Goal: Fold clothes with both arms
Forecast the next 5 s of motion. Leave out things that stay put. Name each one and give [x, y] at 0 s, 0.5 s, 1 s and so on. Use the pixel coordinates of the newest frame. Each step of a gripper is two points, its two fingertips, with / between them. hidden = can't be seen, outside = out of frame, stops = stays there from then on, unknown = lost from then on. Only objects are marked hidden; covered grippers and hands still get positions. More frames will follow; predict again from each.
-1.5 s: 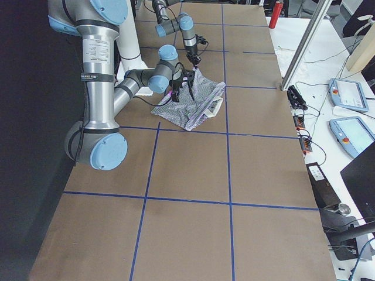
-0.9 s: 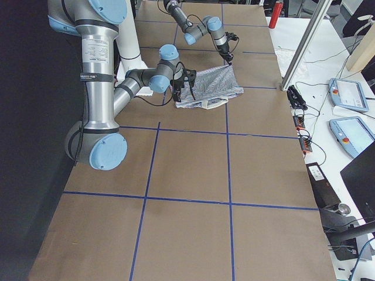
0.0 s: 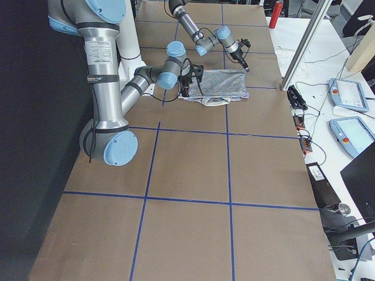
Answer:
robot's left gripper: [247, 70]/[249, 72] [244, 60]/[248, 64] [228, 44]/[231, 48] [221, 37]/[222, 42] [220, 37]/[222, 42] [220, 38]/[221, 43] stops
robot's right gripper: [191, 83]/[188, 96] [198, 84]/[196, 97] [204, 83]/[204, 93] [195, 85]/[197, 93] [186, 90]/[189, 97] [184, 94]/[187, 101] [185, 95]/[187, 102] [184, 98]/[187, 105] [187, 104]/[189, 111] [198, 90]/[201, 97] [200, 92]/[204, 99]

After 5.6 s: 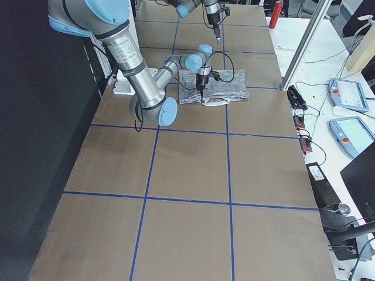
striped shirt: [213, 87] [212, 92] [211, 97] [210, 100] stops
robot's right gripper: [198, 97]/[202, 103] [201, 103]/[204, 109] [206, 115]/[211, 121] [218, 124]/[225, 130] [233, 114]/[240, 121] [225, 95]/[233, 101] [224, 99]/[232, 105] [224, 104]/[232, 109] [224, 106]/[233, 112] [236, 118]/[247, 123] [245, 108]/[256, 114]

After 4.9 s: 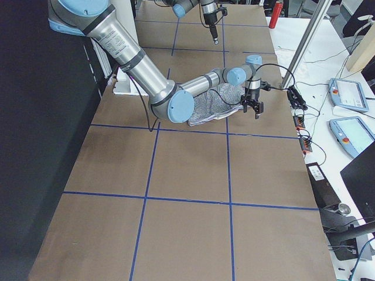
robot's left gripper: [215, 42]/[216, 45] [194, 56]/[198, 59] [186, 76]/[191, 80] [182, 81]/[186, 86] [176, 86]/[180, 91] [176, 87]/[179, 92] [176, 88]/[179, 93] [176, 90]/[178, 92] [177, 91]/[177, 91] [178, 88]/[178, 88] [180, 81]/[180, 81]
robot's right gripper: [245, 113]/[256, 118] [242, 100]/[252, 107] [239, 97]/[248, 106] stops

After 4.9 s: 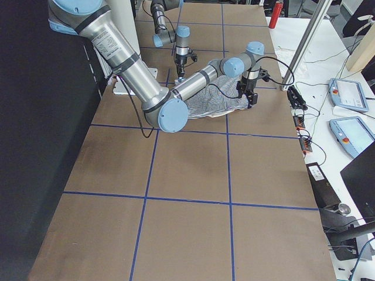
robot's left gripper: [180, 83]/[180, 83] [180, 75]/[180, 75] [181, 71]/[181, 71] stops
robot's right gripper: [240, 99]/[249, 108] [236, 95]/[241, 105] [224, 90]/[226, 101] [208, 83]/[204, 93] [196, 84]/[188, 91] [189, 89]/[181, 96] [187, 93]/[178, 100] stops

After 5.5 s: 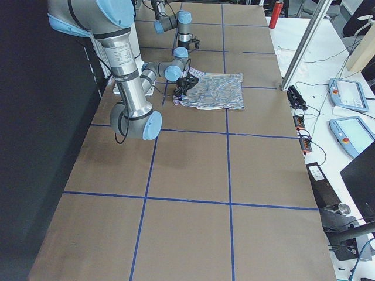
striped shirt: [210, 91] [211, 90] [212, 90] [210, 87] [206, 86] [202, 85] [205, 85] [208, 86] [210, 87] stops
robot's left gripper: [183, 68]/[183, 68] [183, 69]/[183, 69] [183, 68]/[183, 68] [179, 65]/[179, 65] [169, 61]/[169, 61] [174, 58]/[174, 58] [190, 59]/[190, 59] [197, 61]/[197, 61] [231, 58]/[232, 59] [232, 50]/[237, 54] [223, 41]/[226, 45]
robot's right gripper: [185, 97]/[180, 100] [185, 96]/[183, 98] [185, 95]/[184, 95] [183, 87]/[183, 88] [175, 81]/[175, 81] [181, 79]/[180, 80] [194, 79]/[194, 79] [203, 81]/[202, 82] [231, 86]/[228, 91] [241, 86]/[236, 96] [235, 79]/[232, 88]

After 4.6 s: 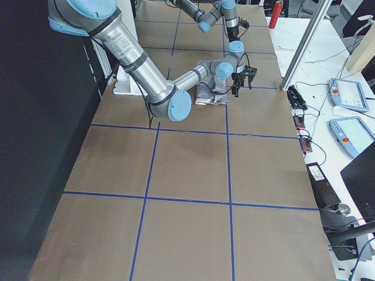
robot's left gripper: [230, 49]/[234, 53] [222, 39]/[225, 44] [221, 35]/[223, 40] [221, 34]/[224, 38] [221, 33]/[224, 38] [222, 33]/[224, 38] [222, 32]/[225, 37] [228, 24]/[230, 29] [235, 9]/[235, 16] [227, 38]/[229, 44] [221, 61]/[224, 67]
robot's right gripper: [241, 85]/[236, 95] [232, 78]/[230, 87] [212, 72]/[211, 80] [210, 73]/[210, 80] [211, 77]/[212, 83] [222, 80]/[224, 87] [238, 83]/[242, 90] [248, 83]/[252, 91] [254, 97]/[260, 106] [260, 115]/[268, 128] [260, 128]/[268, 144]

